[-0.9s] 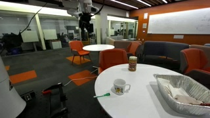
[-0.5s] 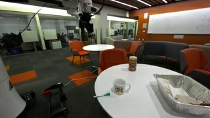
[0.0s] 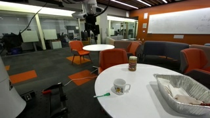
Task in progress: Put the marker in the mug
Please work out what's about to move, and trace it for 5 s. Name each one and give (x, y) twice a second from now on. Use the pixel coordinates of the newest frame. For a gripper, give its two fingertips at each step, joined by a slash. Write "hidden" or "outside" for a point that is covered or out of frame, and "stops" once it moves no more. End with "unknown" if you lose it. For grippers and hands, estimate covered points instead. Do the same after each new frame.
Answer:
green marker: (102, 95) (102, 95) (102, 95) (102, 95) (102, 95) (102, 95) (103, 94) (105, 85) (116, 75) (127, 75) (123, 76)
gripper: (96, 40)/(90, 37) (100, 58)/(96, 54) (103, 78)/(99, 72) (106, 89)/(102, 82) (108, 94)/(105, 87) (109, 96)/(106, 91) (109, 93)/(108, 91) (111, 83)/(110, 81) (121, 72)/(120, 71) (134, 71)/(133, 70) (129, 72)/(128, 71)

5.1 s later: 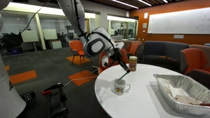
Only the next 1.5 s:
green marker: (123, 77) (122, 78) (122, 80) (121, 85)
gripper: (129, 72)/(128, 70) (128, 72)/(127, 71) (127, 72)/(127, 71) (126, 66)/(123, 63)

